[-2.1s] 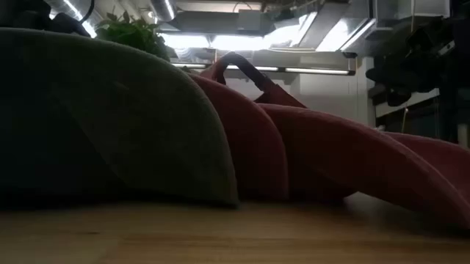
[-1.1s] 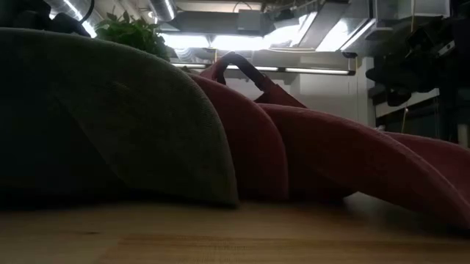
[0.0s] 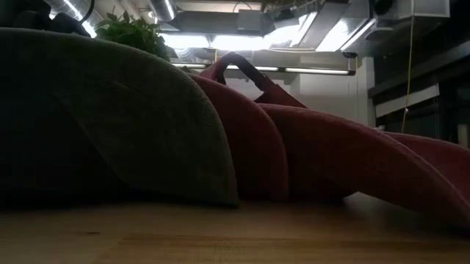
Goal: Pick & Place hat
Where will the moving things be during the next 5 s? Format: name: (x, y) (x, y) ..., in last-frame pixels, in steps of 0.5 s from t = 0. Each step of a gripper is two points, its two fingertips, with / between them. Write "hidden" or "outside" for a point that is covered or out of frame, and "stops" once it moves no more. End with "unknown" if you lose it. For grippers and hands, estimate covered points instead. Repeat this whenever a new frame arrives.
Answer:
red baseball cap: (330, 143) (330, 143) (330, 143) (330, 143) (330, 143) (330, 143) (330, 143) (334, 133) (330, 85) (326, 36) (321, 7)
robot's left gripper: (135, 83)/(127, 73) (135, 83)/(127, 73) (135, 83)/(127, 73) (135, 83)/(127, 73) (135, 83)/(127, 73) (135, 83)/(127, 73) (135, 83)/(127, 73) (135, 83)/(127, 73) (135, 83)/(127, 73) (136, 82)/(128, 75) (138, 68)/(133, 53)
robot's right gripper: outside outside outside outside (293, 37)/(287, 49) (287, 84)/(280, 89) (285, 106)/(283, 106) (284, 78)/(284, 78) outside outside outside

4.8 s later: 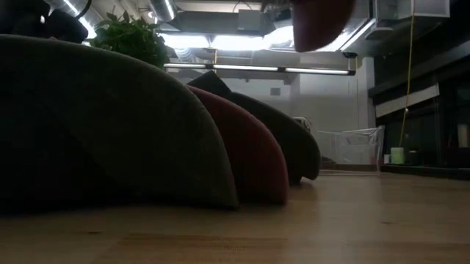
red baseball cap: (323, 7) (317, 6) (311, 4) (305, 4) (291, 6) (279, 9) (267, 12) (261, 12) (258, 10) (255, 13) (255, 28)
robot's left gripper: (137, 78)/(130, 69) (142, 71)/(140, 55) (144, 50)/(142, 33) (156, 6)/outside outside outside outside outside outside outside outside

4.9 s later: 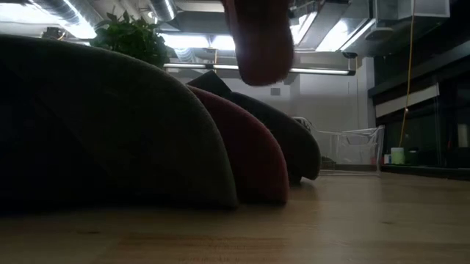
red baseball cap: (258, 26) (243, 37) (231, 46) (236, 48) (242, 50) (248, 53) (224, 53) (232, 53) (243, 49) (247, 42) (256, 34)
robot's left gripper: outside (223, 6)/(223, 6) (231, 13)/(231, 13) (237, 19)/(237, 19) (234, 20)/(235, 20) (240, 13)/(240, 13) (242, 8)/(243, 8) (241, 11)/(241, 11) (247, 0)/(247, 0) outside outside
robot's right gripper: outside outside outside outside outside/(260, 9) (253, 31)/(262, 30) (250, 11)/(257, 14) outside (246, 5)/(259, 16) (249, 8)/(254, 12) (264, 6)/(265, 6)

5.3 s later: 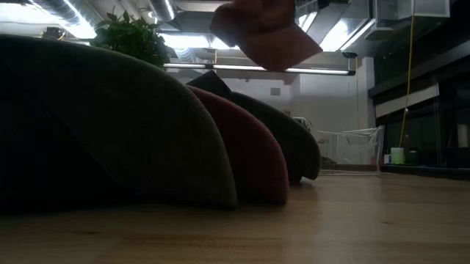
red baseball cap: (265, 29) (259, 22) (253, 10) (241, 7) (216, 8) (191, 6) (199, 16) (223, 24) (228, 16) (228, 6) (248, 11)
robot's right gripper: outside outside outside outside outside/(273, 2) outside outside outside outside outside outside

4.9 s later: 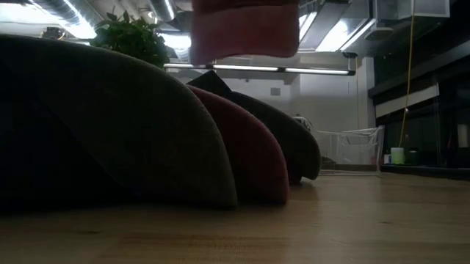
red baseball cap: (245, 11) (258, 10) (294, 6) (338, 55) (338, 73) (323, 106) (307, 125) stops
robot's left gripper: outside outside outside outside (211, 5)/outside (207, 8)/outside (207, 7)/outside (206, 8)/outside (206, 8)/outside (205, 11)/(205, 1) (206, 10)/(206, 0)
robot's right gripper: outside outside outside (318, 12)/(318, 12) (330, 31)/(330, 31) (312, 72)/(312, 72) (303, 99)/(304, 99) (298, 81)/(307, 85) (317, 59)/(315, 57) (319, 88)/(309, 81) (312, 104)/(300, 97)

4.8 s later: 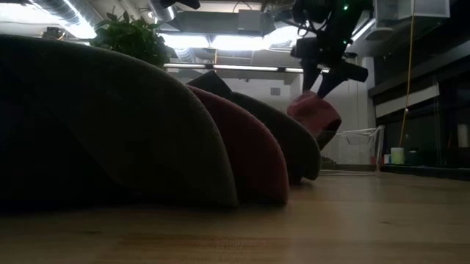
red baseball cap: (311, 123) (309, 122) (309, 121) (318, 112) (333, 89) (342, 105) (332, 123) (334, 126) stops
robot's right gripper: (317, 101)/(306, 95) (303, 99)/(294, 93) (301, 96)/(296, 93) (311, 91)/(310, 90) (329, 55)/(329, 55) (327, 71)/(329, 71) (322, 98)/(324, 98) (326, 98)/(328, 99) (350, 99)/(350, 99) (342, 85)/(338, 87) (341, 56)/(340, 60)

